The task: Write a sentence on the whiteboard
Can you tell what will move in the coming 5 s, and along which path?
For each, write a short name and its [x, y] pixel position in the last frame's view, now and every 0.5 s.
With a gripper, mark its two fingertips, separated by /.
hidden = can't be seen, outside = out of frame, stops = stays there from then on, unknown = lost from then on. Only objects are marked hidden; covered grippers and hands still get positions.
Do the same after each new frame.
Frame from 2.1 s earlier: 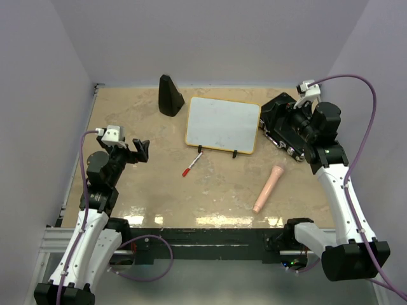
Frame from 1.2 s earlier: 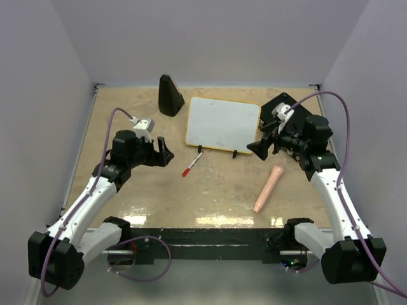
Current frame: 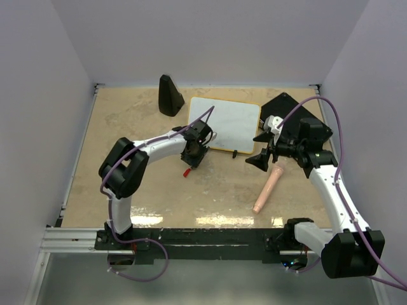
white marker pen: [195, 161] [196, 161] [201, 157] [215, 147] [223, 140] [230, 134] [229, 145] [225, 157] [221, 165] stops
red marker cap: [187, 172] [188, 172] [192, 170] [210, 163] [222, 159] [234, 154] hidden hidden [235, 167] stops
robot's left gripper: [191, 164]/[196, 167] [194, 165]/[195, 166] [195, 164]/[196, 164] [219, 149]/[220, 149] [232, 143]/[232, 143] [231, 140]/[232, 140] [202, 135]/[216, 141] [202, 158]/[212, 163] [215, 164]/[224, 169] [221, 161]/[227, 164] [221, 163]/[225, 165]
robot's right gripper: [246, 159]/[254, 139] [246, 162]/[252, 141] [244, 165]/[249, 144] [230, 163]/[236, 151] [227, 153]/[235, 147] [229, 150]/[230, 150] [236, 152]/[237, 150] [233, 165]/[233, 162] stops

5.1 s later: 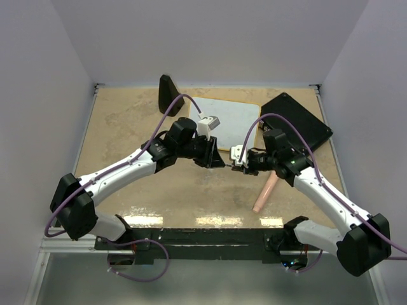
robot's left gripper: [221, 163]/[225, 165] [223, 164]/[224, 165] [215, 169]/[216, 171] [220, 169]/[221, 171] [211, 166]/[217, 175] [217, 169]/[222, 176] [223, 165]/[226, 169] [224, 169]/[225, 170] [223, 167]/[224, 168] [222, 167]/[223, 168] [220, 169]/[224, 175]
robot's right gripper: [232, 168]/[232, 165] [232, 169]/[232, 167] [230, 177]/[230, 164] [229, 175]/[228, 172] [227, 177]/[226, 174] [226, 176]/[225, 173] [225, 176]/[225, 174] [226, 176]/[225, 173] [227, 183]/[226, 167] [227, 178]/[227, 175] [227, 178]/[227, 175]

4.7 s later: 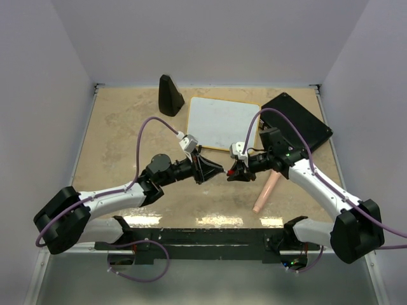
white marker pen: [217, 170] [217, 171] [217, 172] [216, 172] [212, 170] [190, 157] [176, 160] [167, 162] [167, 163] [168, 164] [172, 163]
red marker cap: [232, 173] [232, 173] [232, 174] [231, 175] [231, 175] [230, 172] hidden hidden hidden [249, 170] [249, 170]
robot's left gripper: [222, 168]/[223, 169] [219, 169]/[224, 176] [221, 172]/[224, 176] [222, 172]/[223, 173] [219, 171]/[220, 173] [189, 154]/[190, 155] [172, 158]/[173, 158] [167, 160]/[169, 161] [168, 161]/[169, 161] [169, 162]/[170, 162] [174, 161]/[175, 161]
robot's right gripper: [227, 179]/[227, 175] [228, 179]/[227, 176] [228, 180]/[227, 177] [228, 181]/[227, 178] [226, 181]/[226, 178] [228, 175]/[228, 172] [243, 159]/[244, 157] [248, 171]/[249, 168] [248, 174]/[251, 169] [250, 170]/[254, 163] [245, 166]/[250, 155]

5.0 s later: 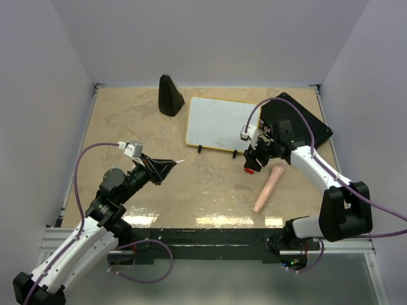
white marker pen: [172, 163] [176, 162] [172, 161] [171, 161] [171, 161] [171, 161] [170, 160] [170, 158] [166, 157] [164, 156] [163, 154]
yellow-framed whiteboard: [223, 125] [223, 125] [223, 125] [223, 125] [222, 125] [221, 125] [223, 118] [215, 122] [213, 134] [216, 141] [219, 147]
wire easel stand: [219, 140] [219, 140] [219, 140] [219, 140] [219, 140] [219, 141] [221, 141] [220, 141] hidden hidden [225, 128]
robot's left gripper: [173, 161]/[175, 162] [176, 160]/[177, 161] [171, 158]/[173, 159] [171, 160]/[172, 160] [171, 159]/[172, 160] [171, 158]/[172, 159] [170, 158]/[171, 159] [170, 156]/[171, 157] [164, 155]/[165, 156] [159, 154]/[160, 155] [160, 153]/[162, 154]
robot's right gripper: [245, 166]/[250, 155] [252, 148]/[258, 136] [262, 132]/[271, 123] [255, 128]/[263, 125] [246, 124]/[250, 123] [245, 121]/[245, 121] [247, 115]/[247, 115] [242, 116]/[242, 116] [240, 130]/[240, 130] [246, 141]/[246, 140] [246, 144]/[246, 144]

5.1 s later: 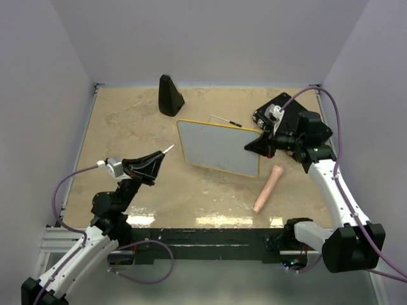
white marker pen: [163, 152] [172, 147] [171, 145] [170, 145] [168, 150] [168, 152] [169, 153] [170, 154] [173, 156] [175, 157] [177, 160]
yellow-framed whiteboard: [219, 148] [219, 147] [219, 149] [220, 151] [220, 153] [219, 154] [219, 156] stops
robot's left gripper: [161, 151]/[163, 153] [171, 146]/[172, 147] [170, 142]/[172, 143] [169, 142]/[170, 142] [167, 150]/[168, 151] [167, 151]/[168, 152] [168, 152]/[170, 152] [169, 152]/[170, 153] [172, 153]/[173, 154] [174, 155]/[175, 156] [176, 158]/[177, 159]
robot's right gripper: [246, 146]/[246, 145] [245, 145]/[245, 145] [244, 146]/[244, 146] [244, 148]/[244, 147] [244, 150]/[244, 150] [243, 152]/[244, 151] stops

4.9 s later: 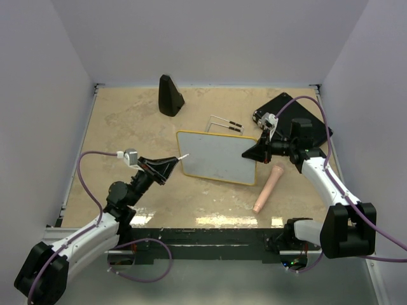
white marker pen: [177, 159] [177, 161] [179, 163] [180, 164] [180, 163] [179, 163] [178, 163] [176, 163] [174, 164] [177, 169] [174, 159]
robot's left gripper: [176, 158]/[177, 158] [176, 159]/[177, 160] [178, 162]/[180, 163] [179, 162]/[180, 163] [178, 162]/[179, 162] [177, 161]/[178, 162] [175, 161]/[176, 162] [175, 162]/[176, 163] [172, 162]/[173, 163] [177, 168]/[179, 168] [173, 157]/[174, 158]

